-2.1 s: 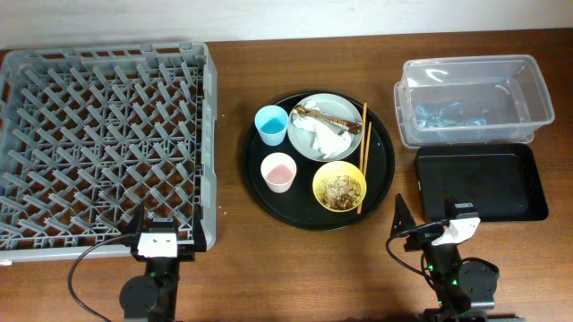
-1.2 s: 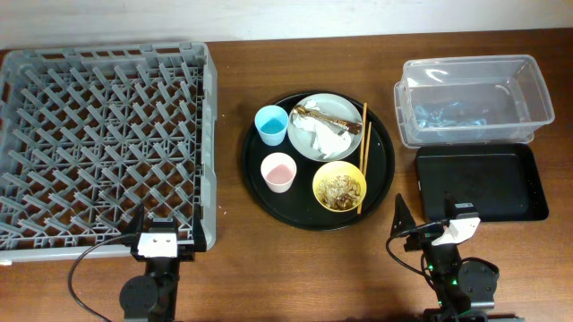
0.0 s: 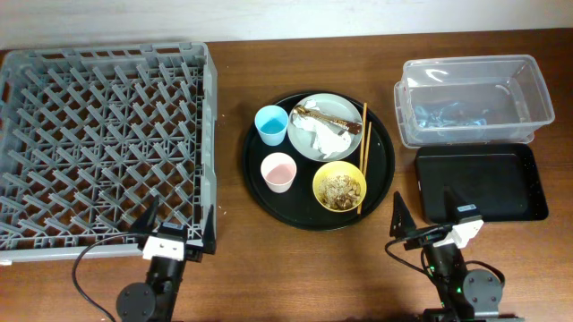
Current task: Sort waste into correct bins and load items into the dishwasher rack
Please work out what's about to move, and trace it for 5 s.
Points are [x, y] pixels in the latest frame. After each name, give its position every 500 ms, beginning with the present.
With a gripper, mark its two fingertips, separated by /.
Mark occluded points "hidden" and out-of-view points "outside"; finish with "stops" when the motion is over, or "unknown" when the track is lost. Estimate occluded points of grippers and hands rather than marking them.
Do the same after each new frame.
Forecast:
crumpled white napkin: [323, 132] [323, 132] [323, 132] [323, 132] [324, 133] [325, 133] [326, 127] [432, 68] [450, 95] [461, 111] [461, 111]
brown and gold wrapper: [328, 119] [328, 119] [328, 119] [328, 119] [328, 120] [329, 122] [330, 123] [441, 49] [467, 93] [482, 119] [482, 119]
robot's left gripper: [160, 195]/[210, 205] [154, 166]/[209, 182] [153, 105]/[205, 119] [167, 112]/[213, 121] stops
robot's right gripper: [397, 193]/[442, 184] [400, 167]/[450, 151] [383, 118]/[426, 106] [329, 109]/[368, 90] [311, 133]/[340, 110] [312, 141]/[335, 122] [330, 131]/[330, 131] [437, 54]/[437, 54] [486, 89]/[493, 105] [460, 47]/[488, 79] [361, 109]/[402, 116]

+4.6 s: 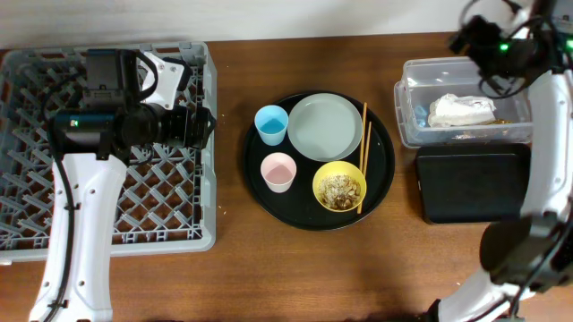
yellow bowl: [339, 186] [339, 186] [339, 186] [344, 186] [350, 188] [352, 192] [375, 181] [431, 156] [450, 155] [458, 147] [466, 138]
food scraps: [339, 192] [339, 192] [339, 192] [345, 191] [351, 193] [353, 197] [376, 187] [433, 163] [458, 166] [459, 176] [459, 185]
robot's right gripper: [437, 47]/[472, 73] [347, 119]/[387, 123] [318, 164]/[339, 170] [319, 176]/[328, 178] [322, 187]/[329, 189] [326, 190]/[327, 190] [335, 165]/[335, 165] [411, 146]/[412, 146] [442, 148]/[442, 148] [464, 149]/[464, 149] [470, 143]/[470, 143]

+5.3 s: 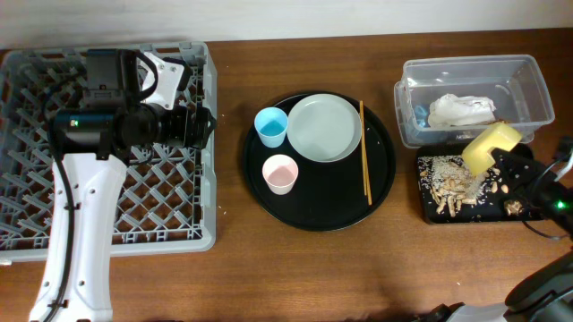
yellow bowl: [491, 148] [490, 150] [438, 140] [351, 177] [341, 194] [339, 192] stops
pink cup: [280, 174] [280, 174] [280, 174] [282, 177] [284, 180] [284, 180] [284, 180] [284, 180] [284, 180] [285, 180] [313, 126]
robot's left gripper: [167, 113]/[213, 122] [167, 113]/[213, 122] [167, 113]/[213, 122] [167, 113]/[213, 122] [167, 113]/[213, 122] [167, 113]/[213, 122] [167, 113]/[213, 122] [167, 109]/[213, 119] [166, 101]/[212, 111] [166, 100]/[212, 110] [200, 98]/[236, 109]
robot's right gripper: [494, 151]/[494, 151] [494, 152]/[494, 152] [433, 146]/[433, 146] [322, 191]/[323, 191] [313, 197]/[330, 196] [332, 135]/[356, 133] [346, 131]/[365, 128] [321, 138]/[340, 135] [290, 163]/[308, 158] [299, 175]/[299, 175] [336, 123]/[337, 123]

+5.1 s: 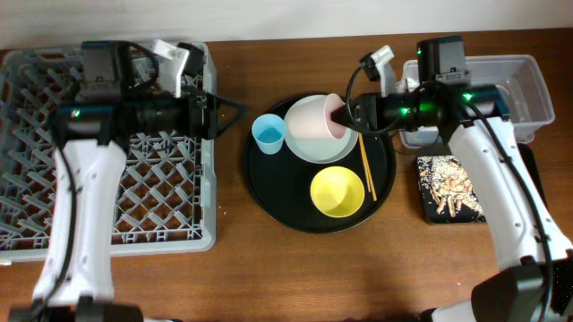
pink cup: [318, 117] [292, 114] [274, 108] [269, 105] [271, 105] [266, 100] [262, 94] [209, 79] [167, 133] [170, 177] [173, 178]
robot's left gripper: [213, 97]/[243, 108] [273, 110]/[271, 111] [280, 113]/[277, 112] [280, 114]/[277, 112] [283, 116]/[283, 115] [273, 109]/[273, 109] [273, 102]/[272, 105] [206, 87]/[219, 85] [138, 154]/[168, 148] [156, 197]/[184, 190] [161, 189]/[189, 184]
robot's right gripper: [331, 118]/[331, 118] [302, 111]/[302, 111] [288, 105]/[289, 105] [281, 102]/[281, 102] [282, 109]/[286, 108] [281, 110]/[287, 108] [317, 94]/[327, 93] [356, 111]/[370, 114] [363, 115]/[380, 118] stops

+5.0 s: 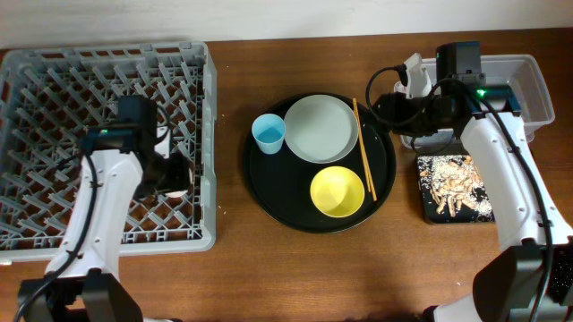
pink cup: [173, 178] [178, 184] [181, 193] stops
blue cup: [269, 133] [269, 133] [269, 133] [269, 133] [269, 131] [270, 129] [283, 104] [270, 101] [251, 98] [246, 99] [243, 102]
robot's left gripper: [159, 189]/[187, 184] [162, 190]/[190, 187] [157, 195]/[197, 190] [166, 147]/[210, 140] [168, 141]/[213, 134] [169, 140]/[213, 133] [237, 101]/[260, 102] [255, 101]/[262, 108] [259, 100]/[260, 110] [260, 101]/[261, 111] [249, 97]/[250, 106]
robot's right gripper: [365, 118]/[383, 122] [365, 119]/[383, 122] [365, 120]/[382, 124] [291, 115]/[311, 114] [280, 129]/[295, 131] [289, 139]/[290, 139] [307, 93]/[307, 94] [285, 96]/[286, 96] [264, 89]/[264, 89] [261, 95]/[261, 94] [258, 98]/[259, 96]

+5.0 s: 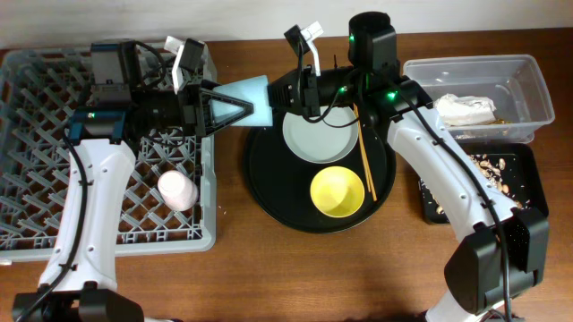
yellow bowl: [338, 191] [338, 191] [338, 191] [338, 191] [338, 191] [338, 191] [338, 191] [338, 191] [338, 191] [338, 191] [319, 194]
blue cup: [244, 102] [242, 97] [226, 101] [191, 122] [180, 139] [183, 147] [183, 148] [182, 148] hidden hidden [182, 148]
robot's left gripper: [249, 97]/[251, 106] [249, 94]/[250, 104] [223, 86]/[239, 92] [156, 127]/[187, 125] [159, 134]/[189, 133] [164, 144]/[193, 143] [157, 143]/[200, 141] [211, 110]/[252, 111] [248, 118]/[289, 127] [245, 118]/[286, 127] [230, 119]/[271, 124]
robot's right gripper: [258, 98]/[259, 97] [257, 99]/[265, 89] [319, 87]/[339, 93] [309, 111]/[342, 114] [314, 114]/[348, 117] [314, 114]/[348, 117] [315, 115]/[350, 118] [330, 124]/[367, 132] [366, 155]/[395, 162] [358, 183]/[379, 187] [333, 188]/[349, 188]

